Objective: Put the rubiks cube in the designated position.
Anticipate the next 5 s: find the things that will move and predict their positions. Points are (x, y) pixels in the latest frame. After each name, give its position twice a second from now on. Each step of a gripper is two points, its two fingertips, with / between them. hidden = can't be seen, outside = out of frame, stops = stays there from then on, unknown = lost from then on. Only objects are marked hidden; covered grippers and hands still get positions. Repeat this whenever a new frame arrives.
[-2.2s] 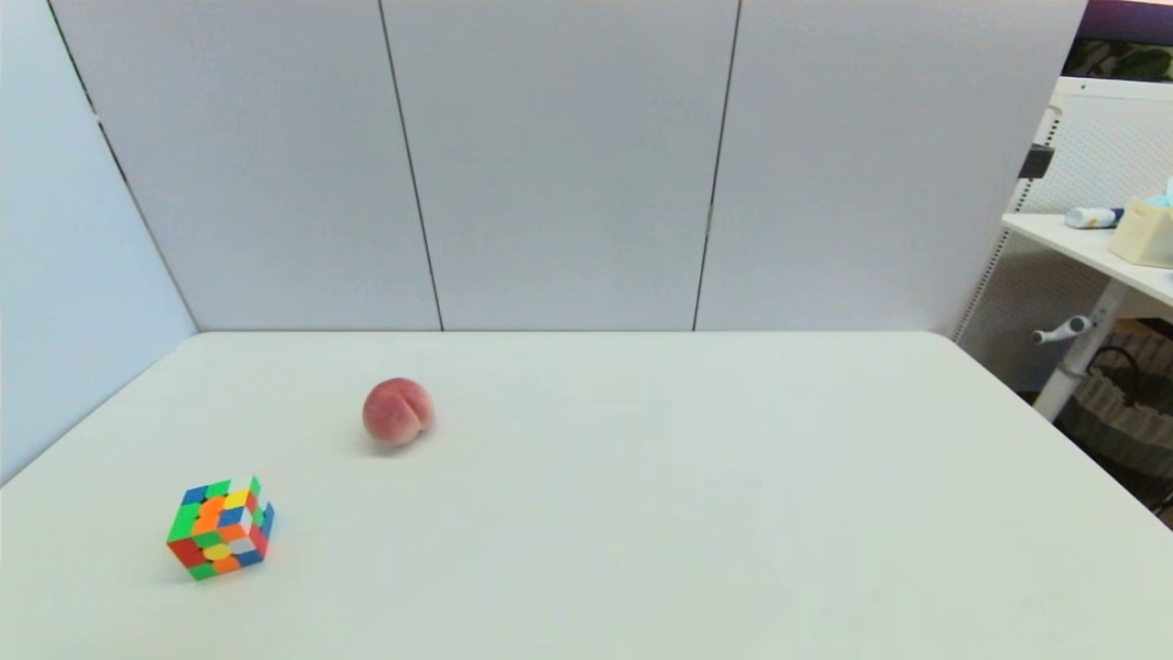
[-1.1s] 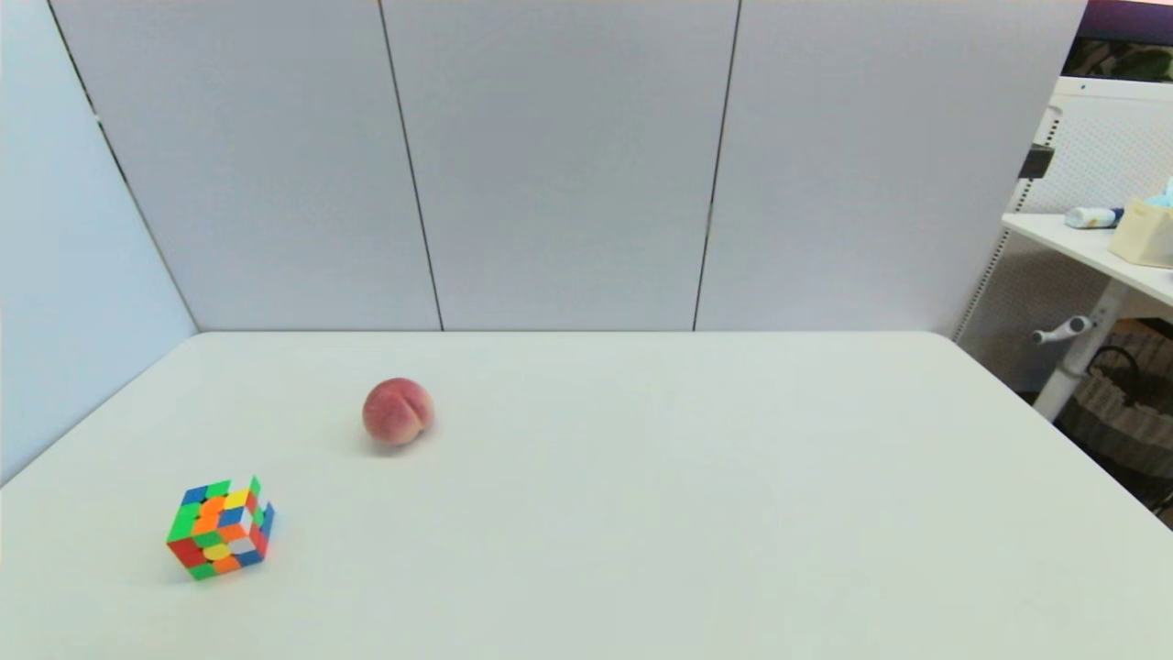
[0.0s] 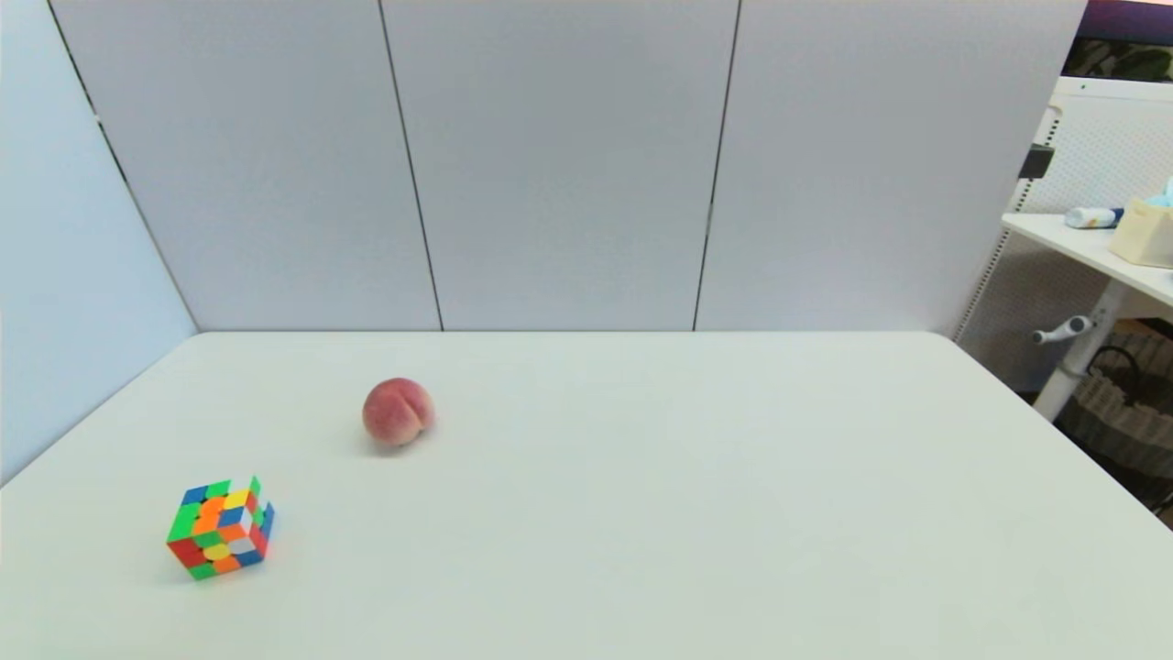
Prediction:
rubiks cube: (222, 528) (222, 528) (222, 528) (222, 528) (222, 528) (222, 528) (222, 528) (222, 528) (222, 525) (221, 513) (227, 483)
robot's left gripper: outside outside/(23, 645) outside/(50, 335) (86, 285)/(150, 378) (159, 447)/(124, 561) (191, 469)/(157, 570) (219, 474)/(186, 568) (235, 480)/(203, 571) (238, 507)/(220, 557) (234, 510)/(215, 561) (235, 465)/(219, 518)

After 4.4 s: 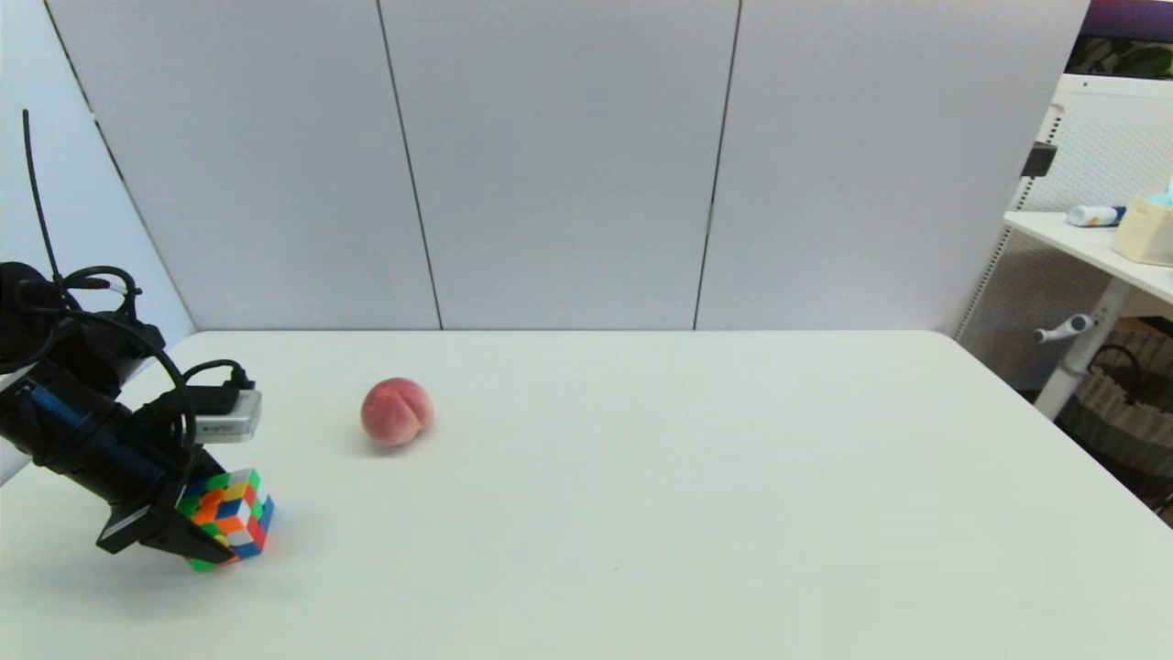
rubiks cube: (224, 519) (216, 489) (270, 457) (327, 449) (350, 459) (357, 464) (357, 467) stops
robot's left gripper: (236, 513)/(216, 564) (231, 477)/(214, 530) (277, 416)/(262, 473) (352, 440)/(332, 493) (376, 446)/(359, 493) (379, 456)/(362, 502) (377, 455)/(360, 501) (381, 449)/(355, 516) (346, 315)/(342, 394) (168, 143)/(271, 211) (40, 354)/(189, 386)

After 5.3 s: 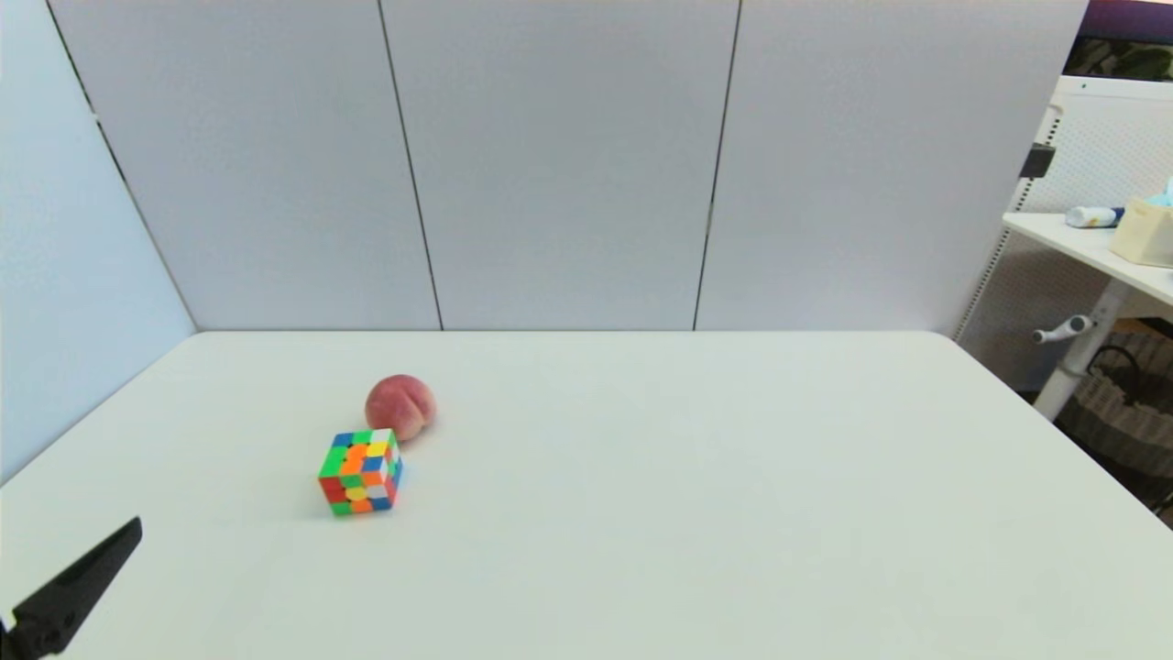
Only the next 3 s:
robot's left gripper: outside/(124, 531) outside outside outside outside outside outside

